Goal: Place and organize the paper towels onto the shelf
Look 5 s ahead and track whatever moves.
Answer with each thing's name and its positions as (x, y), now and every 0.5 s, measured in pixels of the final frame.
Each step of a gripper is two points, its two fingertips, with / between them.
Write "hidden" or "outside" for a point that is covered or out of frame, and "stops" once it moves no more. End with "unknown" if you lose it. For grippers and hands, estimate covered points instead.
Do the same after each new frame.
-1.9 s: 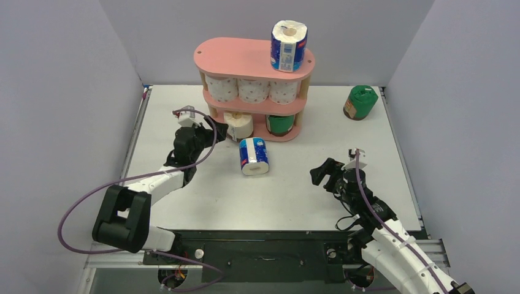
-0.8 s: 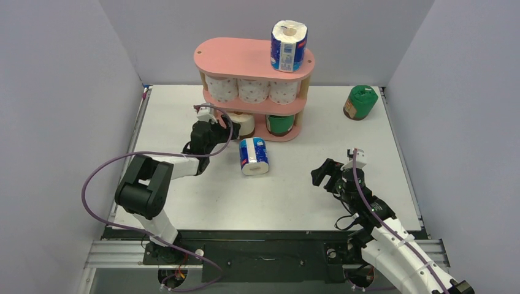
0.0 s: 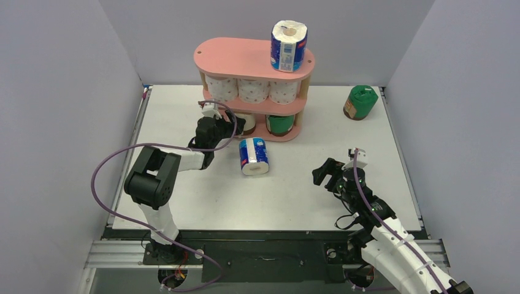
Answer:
cream and brown wrapped roll: (241, 121) (241, 122) (241, 123) (241, 123) (243, 122) (247, 122) (250, 122) stops
robot's left gripper: (230, 122)/(244, 120) (226, 126)/(240, 123) (214, 129)/(224, 121) (217, 127)/(223, 118) (222, 125)/(226, 116) (228, 124)/(232, 116) (233, 124)/(237, 117) (235, 125)/(239, 117) (236, 122)/(240, 115) (226, 126)/(231, 117) (207, 128)/(215, 119)

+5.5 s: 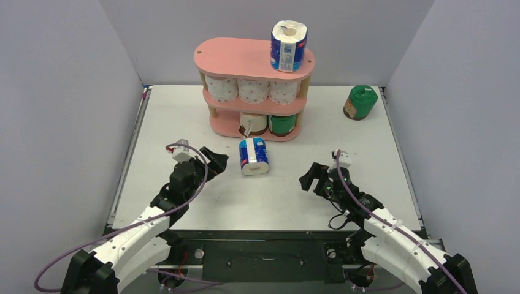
robot's left gripper: (210, 164)/(227, 156) (214, 173)/(235, 168) (228, 174)/(251, 180) (230, 168)/(252, 177) (232, 161)/(255, 169) (231, 157)/(254, 163) (229, 159)/(252, 165) (230, 160)/(252, 166) (235, 159)/(248, 161) (238, 157)/(244, 158) (223, 159)/(247, 163)
robot's right gripper: (300, 179)/(319, 182) (284, 174)/(302, 177) (284, 167)/(302, 171) (292, 167)/(311, 170) (297, 168)/(316, 171) (300, 172)/(319, 176) (301, 175)/(320, 178) stops

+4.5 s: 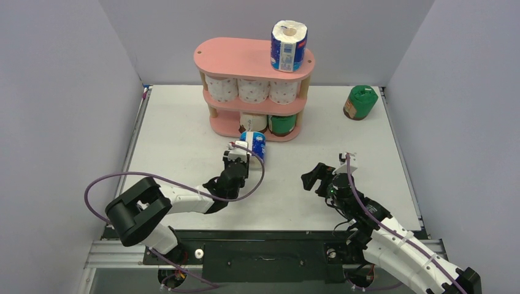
blue wrapped paper towel roll: (252, 149) (252, 149) (252, 149) (252, 148) (252, 147) (252, 147) (252, 146) (250, 147) (248, 150) (250, 162) (255, 176)
robot's left gripper: (236, 156)/(244, 158) (220, 160)/(243, 162) (224, 162)/(247, 164) (226, 160)/(247, 161) (226, 158)/(247, 157) (231, 157)/(250, 156) (236, 156)/(249, 155) (239, 156)/(245, 156) (235, 160)/(240, 160) (236, 163)/(241, 163) (241, 173)/(247, 174)

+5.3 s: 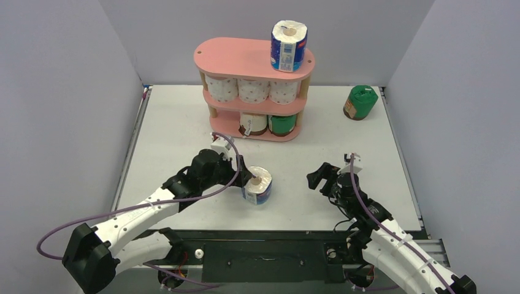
blue wrapped paper towel roll: (257, 185) (256, 185) (256, 185) (256, 185) (257, 185) (256, 186) (255, 186) (248, 154) (244, 113) (245, 74) (243, 55)
robot's left gripper: (234, 170)/(251, 174) (201, 158)/(222, 152) (214, 172)/(235, 162) (229, 177)/(253, 174) (236, 180)/(251, 180) (240, 181)/(253, 181) (242, 181)/(251, 181) (234, 159)/(242, 159) (224, 108)/(233, 107) (227, 72)/(236, 70) (224, 56)/(233, 53)

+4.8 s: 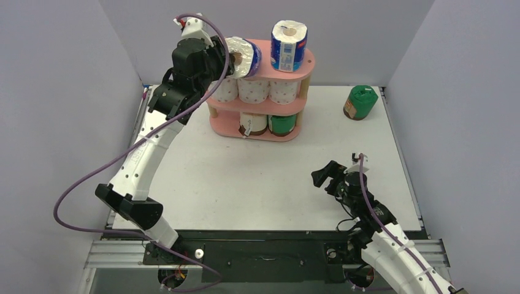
blue wrapped paper towel roll: (241, 58) (246, 50) (247, 49) (246, 49) (246, 50) (248, 49) stops
robot's left gripper: (223, 59)/(232, 57) (229, 50)/(237, 48) (226, 43)/(235, 41) (222, 45)/(230, 41) (228, 51)/(235, 48) (228, 51)/(236, 48) (226, 49)/(238, 44) (225, 48)/(239, 42) (224, 47)/(240, 40) (223, 47)/(241, 39) (215, 45)/(239, 35)

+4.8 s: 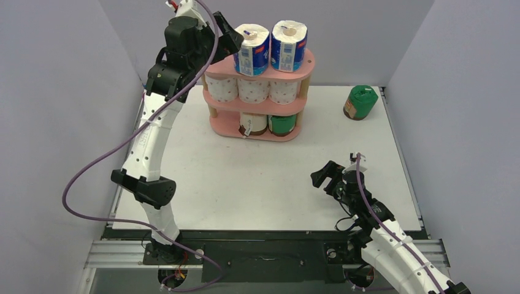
robot's left gripper: (219, 47)/(241, 37) (211, 56)/(235, 56) (223, 53)/(246, 61) (228, 60)/(251, 65) (232, 59)/(254, 64) (234, 59)/(254, 63) (236, 55)/(256, 59) (237, 53)/(257, 57) (237, 52)/(258, 56) (221, 52)/(244, 56) (204, 123)/(224, 118)
robot's right gripper: (312, 174)/(330, 181) (312, 174)/(330, 181) (313, 174)/(330, 181) (313, 174)/(330, 181) (313, 174)/(330, 181) (313, 175)/(331, 182) (313, 176)/(331, 183) (313, 176)/(331, 183) (313, 176)/(331, 183) (315, 166)/(333, 173) (333, 112)/(352, 121)

